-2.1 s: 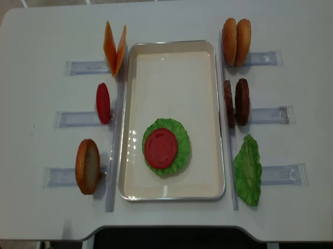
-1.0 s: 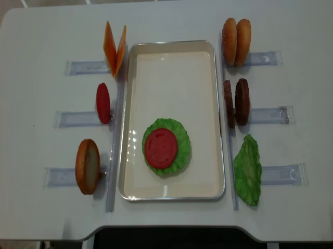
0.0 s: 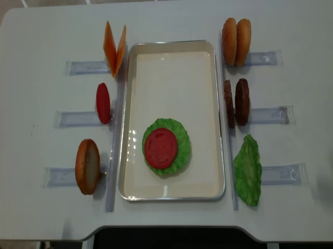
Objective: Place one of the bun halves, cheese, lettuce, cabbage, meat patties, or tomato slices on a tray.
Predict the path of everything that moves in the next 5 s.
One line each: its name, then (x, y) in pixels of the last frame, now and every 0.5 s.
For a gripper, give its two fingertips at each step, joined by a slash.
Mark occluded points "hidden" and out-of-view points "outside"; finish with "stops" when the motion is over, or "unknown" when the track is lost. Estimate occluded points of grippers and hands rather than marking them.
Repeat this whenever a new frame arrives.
black robot gripper: outside outside (326, 106)/(332, 113) (315, 86)/(332, 93) (288, 74)/(320, 81) (247, 82)/(284, 88) (214, 89)/(252, 94) (199, 97)/(237, 98) (199, 101)/(235, 101) (201, 99)/(237, 98) (204, 100)/(238, 97)

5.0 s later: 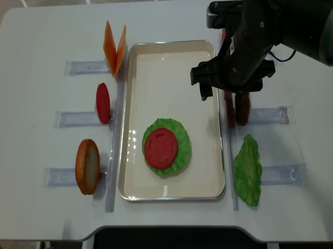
black robot gripper: (204, 100)/(238, 96) (205, 102)/(238, 98) (203, 103)/(237, 100) (206, 104)/(237, 100) (208, 106)/(238, 101) (210, 107)/(238, 102) (214, 105)/(237, 101) (217, 108)/(236, 103) (225, 105)/(234, 103) (229, 102)/(235, 100) (227, 96)/(233, 95)

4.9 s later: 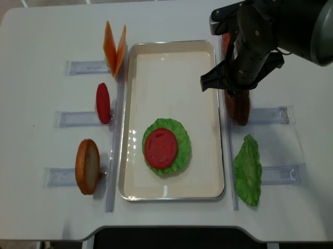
brown meat patty: (232, 97) (215, 103) (172, 123) (153, 134) (142, 143) (150, 138) (155, 137) (155, 138) (156, 141) (158, 141) (162, 144)
black robot gripper: (229, 95)/(236, 94) (216, 99)/(221, 98) (174, 118)/(178, 118) (156, 131)/(161, 130) (145, 141)/(149, 140) (153, 135)/(157, 135) (157, 135)/(162, 134) (158, 136)/(163, 136) (158, 138)/(163, 137) (159, 137)/(169, 135) (168, 124)/(193, 117)

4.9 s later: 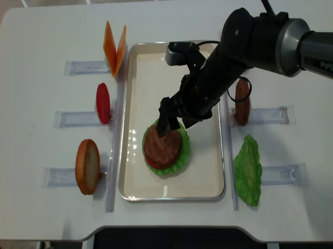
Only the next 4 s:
black robot gripper: (160, 136)/(186, 128) (193, 85)/(216, 82) (250, 62)/(274, 62) (304, 62)/(332, 63) outside outside outside outside outside

